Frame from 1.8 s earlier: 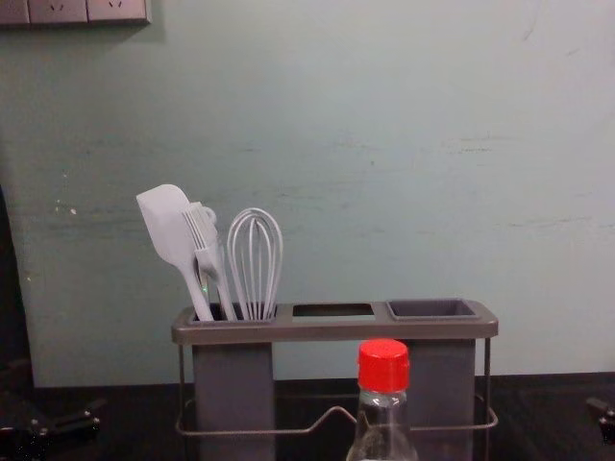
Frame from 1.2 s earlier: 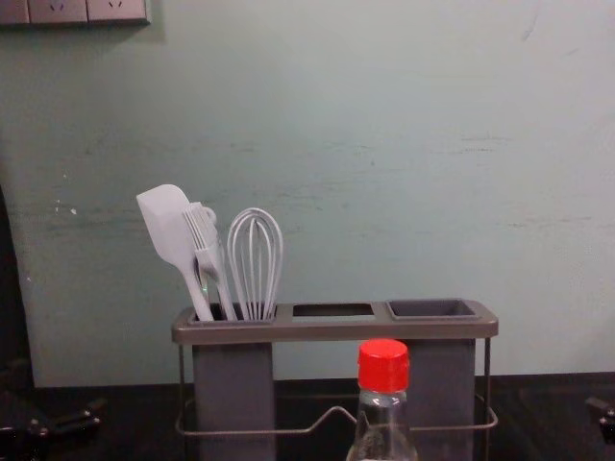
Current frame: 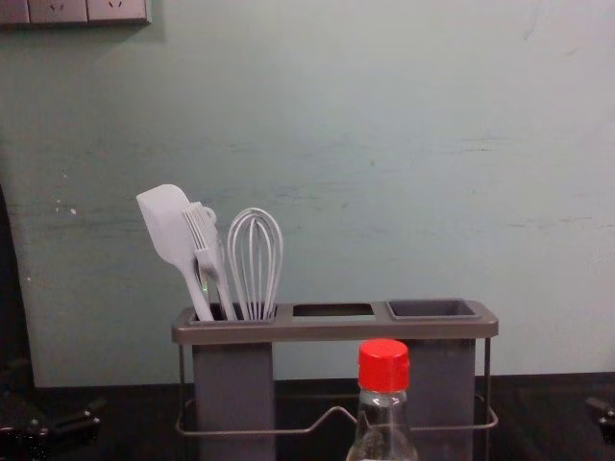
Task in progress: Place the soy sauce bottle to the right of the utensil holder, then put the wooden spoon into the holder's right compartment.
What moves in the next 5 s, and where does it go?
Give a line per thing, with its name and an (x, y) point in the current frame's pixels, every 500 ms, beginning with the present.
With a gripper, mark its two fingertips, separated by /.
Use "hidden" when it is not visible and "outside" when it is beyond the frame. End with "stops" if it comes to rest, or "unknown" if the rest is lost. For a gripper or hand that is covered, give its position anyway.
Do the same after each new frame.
robot's right gripper: (596, 411)/outside (600, 412)/outside (600, 453)/outside outside outside outside outside outside outside outside outside

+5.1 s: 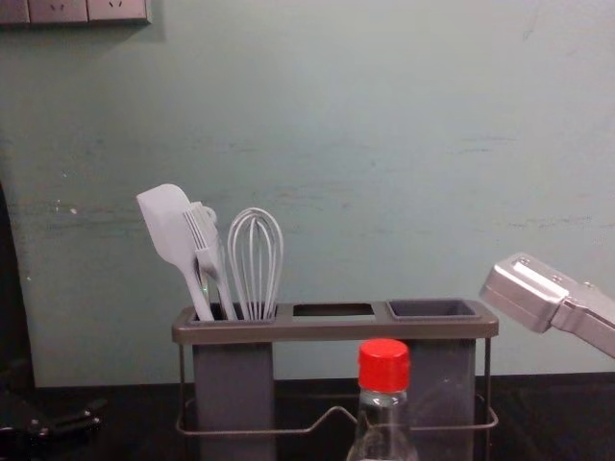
wooden spoon: hidden hidden (549, 446) (572, 327) (584, 259) (588, 237) (573, 250) (518, 201) (458, 141) (418, 138) (410, 208)
robot's right gripper: outside outside outside/(552, 449) (516, 340)/(564, 292) (530, 236)/(592, 194) (530, 239)/(591, 197) (518, 242)/(578, 200) (437, 133)/(496, 97) (381, 40)/(441, 15) (355, 63)/(412, 38) (347, 133)/(401, 106)

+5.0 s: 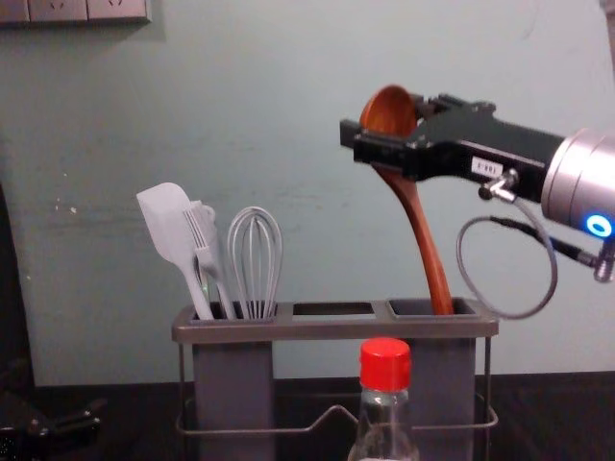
wooden spoon: (410, 208) (407, 264) (406, 289) (406, 309) stops
robot's right gripper: (347, 133)/(401, 106) (345, 191)/(397, 160) (348, 200)/(410, 166) (366, 173)/(432, 141) (406, 163)/(475, 133) (415, 175)/(486, 151) (389, 274)/(457, 248) (372, 343)/(440, 307) (366, 362)/(435, 320) (356, 376)/(425, 334) (338, 374)/(409, 334)

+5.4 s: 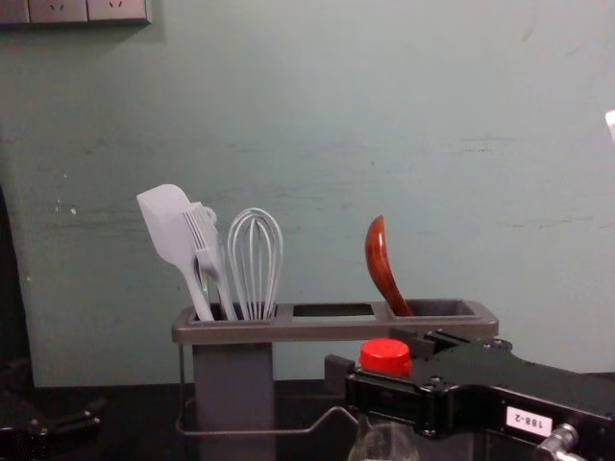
soy sauce bottle with red cap: (383, 408) (388, 407) (432, 394) (531, 388) (588, 382) (567, 376) (540, 375) (529, 378) (526, 382) (525, 386) (525, 388)
robot's right gripper: (330, 374)/(392, 340) (345, 365)/(376, 348) (388, 329)/(416, 314) (491, 305)/(517, 293) (575, 295)/(600, 285) (535, 285)/(560, 276) (509, 283)/(534, 275) (500, 286)/(525, 280) (489, 289)/(533, 278) (500, 251)/(568, 238) (607, 209)/outside

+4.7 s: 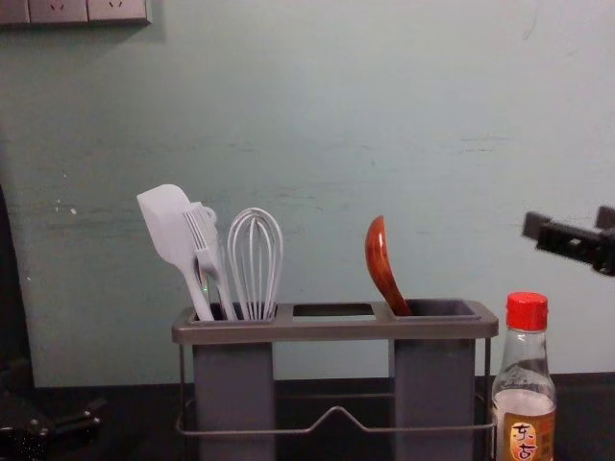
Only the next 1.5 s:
robot's right gripper: (530, 225)/(600, 216) outside outside outside

